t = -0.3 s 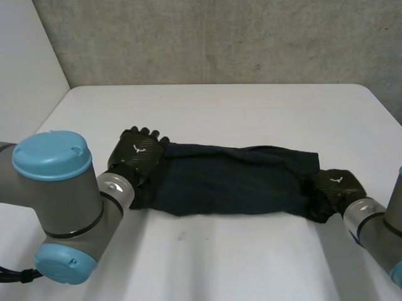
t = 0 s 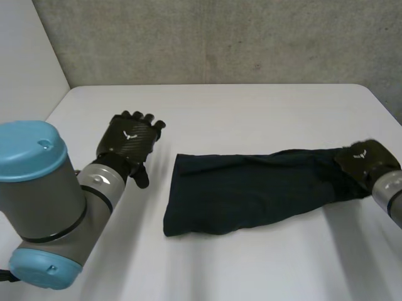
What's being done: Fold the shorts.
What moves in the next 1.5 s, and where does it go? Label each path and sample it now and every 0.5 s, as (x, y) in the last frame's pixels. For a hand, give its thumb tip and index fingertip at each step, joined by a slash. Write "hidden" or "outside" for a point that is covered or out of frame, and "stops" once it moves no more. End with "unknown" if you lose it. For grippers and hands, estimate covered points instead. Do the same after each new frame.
dark shorts: (258, 188) (207, 190) (206, 193) (206, 197)
left robot hand: (144, 185)/(162, 124) (126, 161)/(138, 95) (142, 184)/(155, 123) (157, 207)/(172, 151)
right robot hand: (342, 182)/(336, 164) (163, 233)/(148, 221) (204, 216)/(187, 185) (244, 198)/(225, 150)

